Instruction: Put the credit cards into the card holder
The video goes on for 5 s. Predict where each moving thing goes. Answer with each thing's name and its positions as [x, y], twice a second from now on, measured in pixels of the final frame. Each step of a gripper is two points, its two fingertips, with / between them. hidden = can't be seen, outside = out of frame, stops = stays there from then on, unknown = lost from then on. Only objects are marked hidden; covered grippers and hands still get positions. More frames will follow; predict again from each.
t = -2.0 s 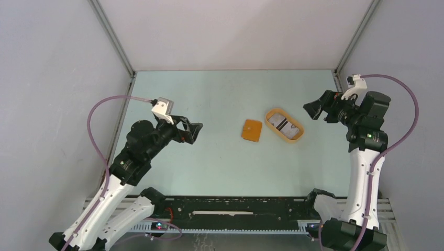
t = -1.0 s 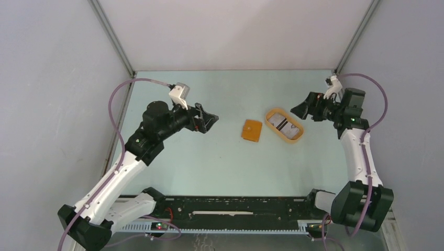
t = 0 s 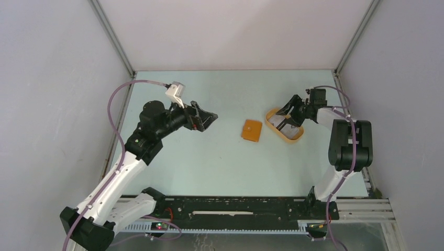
orange oval tray with cards: [284, 125] [284, 125] [282, 124] [278, 122] [274, 120] [271, 118] stops
robot's right gripper: [277, 114]/[285, 121] [275, 115]/[283, 122] [271, 113]/[279, 121] [268, 108]/[275, 115] [265, 106]/[271, 114] [259, 100]/[264, 107] [257, 101]/[263, 108] [258, 103]/[264, 109] [261, 101]/[267, 106] [256, 108]/[264, 107] [255, 129]/[258, 128]

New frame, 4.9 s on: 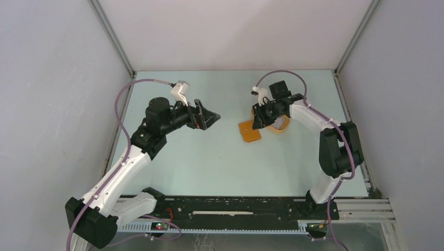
orange card holder: [250, 131] [250, 131] [250, 131] [248, 132] [246, 134] [243, 134] [240, 133] [237, 133] [239, 137] [241, 142] [243, 142]
robot's left gripper: [206, 113]/[219, 116] [206, 113]/[220, 116] [206, 113]/[220, 116] [206, 113]/[220, 117] [206, 113]/[220, 117] [216, 127]/[228, 127] [222, 136]/[231, 135] [227, 131]/[232, 132] [232, 132]/[232, 132] [237, 137]/[237, 137] [235, 133]/[236, 135]
robot's right gripper: [253, 128]/[256, 126] [261, 132]/[266, 130] [256, 129]/[265, 127] [252, 131]/[259, 130] [254, 133]/[254, 133] [250, 127]/[250, 127] [248, 128]/[248, 128] [245, 129]/[245, 129] [245, 133]/[246, 132] [244, 137]/[244, 132] [243, 135]/[243, 135]

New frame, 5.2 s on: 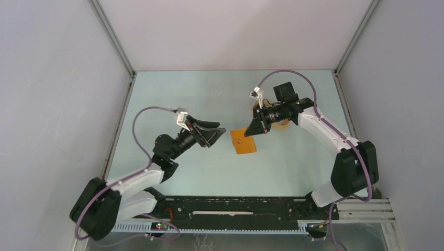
robot's left gripper: [220, 124]/[225, 129] [223, 131]/[234, 138] [229, 130]/[239, 137] [233, 135]/[240, 140] [235, 137]/[238, 139] [234, 133]/[234, 133] [231, 134]/[237, 138] [235, 133]/[243, 138] [236, 137]/[242, 140] [240, 138]/[240, 138] [237, 136]/[237, 136]

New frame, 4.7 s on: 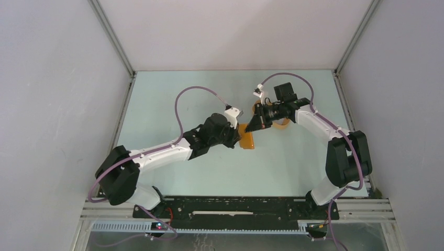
orange card holder: [245, 137] [244, 138] [245, 139] [245, 141] [245, 141] [245, 141] [245, 141] [245, 141] [241, 142] [240, 143] [239, 151]
robot's left gripper: [240, 137]/[240, 137] [230, 135]/[230, 135] [221, 138]/[226, 139] [220, 137]/[230, 139] [227, 137]/[241, 139] [226, 139]/[237, 141] [229, 140]/[235, 141] [235, 141]/[235, 141] [233, 143]/[233, 143] stops
robot's right gripper: [246, 131]/[246, 131] [247, 131]/[247, 131] [248, 133]/[248, 133] [247, 136]/[247, 136] [247, 136]/[247, 136] [247, 136]/[247, 136] [247, 136]/[247, 136] [247, 136]/[247, 136] [248, 136]/[251, 135] [249, 136]/[255, 133] [251, 132]/[255, 131]

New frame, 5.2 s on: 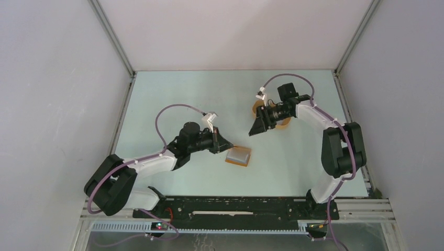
orange card holder: [239, 155] [236, 154] [232, 156] [231, 157] [234, 159] [240, 164] [244, 170] [245, 172] [247, 172] [245, 162] [241, 157]
robot's left gripper: [232, 145]/[232, 145] [230, 146]/[230, 146] [230, 149]/[230, 149] [229, 147]/[229, 147] [229, 146]/[229, 146] [222, 145]/[228, 150] [224, 153]/[232, 168] [229, 158]/[235, 171] [238, 165]/[238, 165] [233, 159]/[233, 159] [228, 151]/[228, 151]
robot's right gripper: [249, 134]/[254, 132] [247, 156]/[247, 142] [240, 153]/[239, 143] [240, 157]/[238, 145] [239, 150]/[239, 150] [246, 151]/[246, 151] [251, 160]/[251, 160] [251, 160]/[251, 160] [252, 160]/[251, 159] [257, 153]/[255, 142] [251, 160]/[250, 157]

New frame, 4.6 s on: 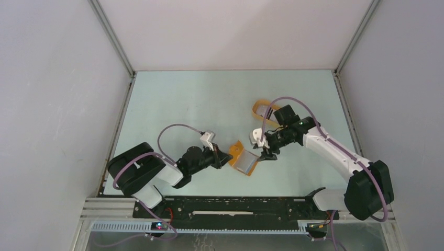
orange card holder: [243, 159] [240, 156] [238, 153] [238, 153] [238, 151] [240, 151] [240, 152] stops
robot's right gripper: [257, 160]/[253, 149] [250, 159]/[249, 155] [247, 153]/[247, 151] [246, 144]/[248, 142] [249, 147]/[255, 149] [247, 147]/[252, 150] [248, 148]/[254, 151] [248, 149]/[253, 153] [249, 146]/[253, 150] stops

